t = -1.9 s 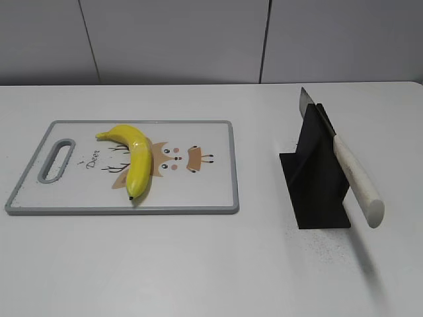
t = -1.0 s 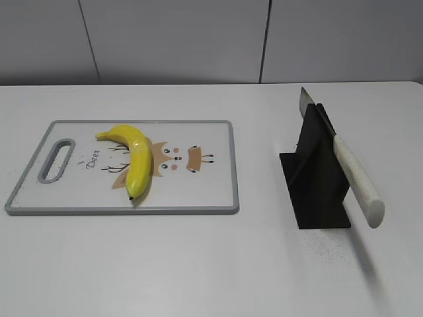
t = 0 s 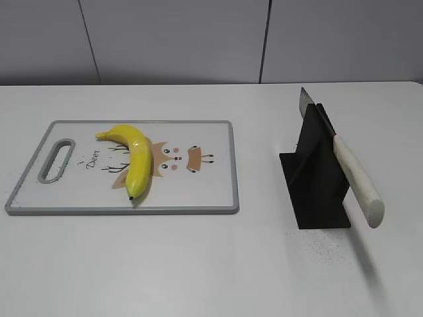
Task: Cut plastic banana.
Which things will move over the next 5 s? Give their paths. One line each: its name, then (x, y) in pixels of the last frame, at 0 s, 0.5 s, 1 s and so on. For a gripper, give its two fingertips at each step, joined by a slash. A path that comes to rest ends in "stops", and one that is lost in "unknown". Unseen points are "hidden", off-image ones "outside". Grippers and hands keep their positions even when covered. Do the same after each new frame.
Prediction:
white-handled kitchen knife: (337, 152) (337, 152) (337, 152) (337, 152) (337, 152) (337, 152) (337, 152) (337, 145) (336, 135) (308, 77) (252, 65)
robot's right gripper: outside outside outside outside (396, 202)/outside (347, 209)/(379, 204) (344, 212)/(358, 210) (351, 195)/(366, 194) (365, 163)/(378, 162) (355, 103)/(363, 96) (308, 76)/(311, 68)

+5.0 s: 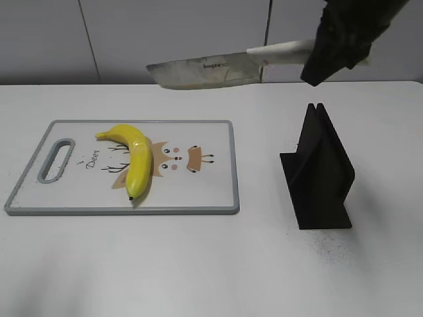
white-handled kitchen knife: (252, 65) (193, 71) (172, 75) (163, 81) (163, 105) (164, 128) (164, 122) (170, 92) (182, 66) (217, 34) (265, 27)
robot's left gripper: outside (29, 21)/(31, 59) (102, 62)/(100, 94) (100, 85)/(100, 94) (105, 100)/(105, 102) (113, 142)/(113, 144) (111, 133)/(111, 134) (99, 82)/(100, 87) (74, 32)/(97, 58) outside/(8, 49) outside
robot's right gripper: (308, 76)/(311, 68) (257, 77)/(256, 69) (236, 80)/(235, 72) (226, 85)/(225, 77) (223, 89)/(223, 81) (221, 143)/(221, 136) (224, 132)/(224, 125) (229, 82)/(228, 74) (235, 78)/(235, 71) (258, 26)/(265, 21) (305, 54)/(315, 51)

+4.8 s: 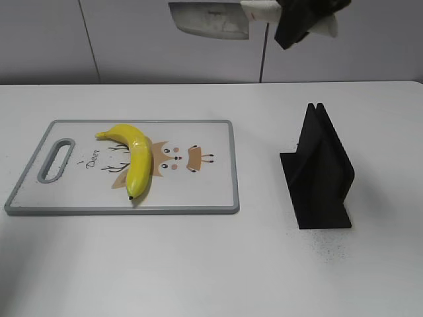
white-handled kitchen knife: (249, 18) (302, 44) (347, 74) (368, 109) (369, 128) (357, 141) (348, 153) (342, 163) stops
robot's right gripper: (285, 39)/(293, 35) (335, 69)/(346, 67) (374, 111)/(387, 109) (392, 161)/(407, 161) (385, 172)/(399, 173) (369, 184)/(382, 185) (363, 190)/(376, 191) (348, 189)/(390, 191) (384, 143)/outside outside outside

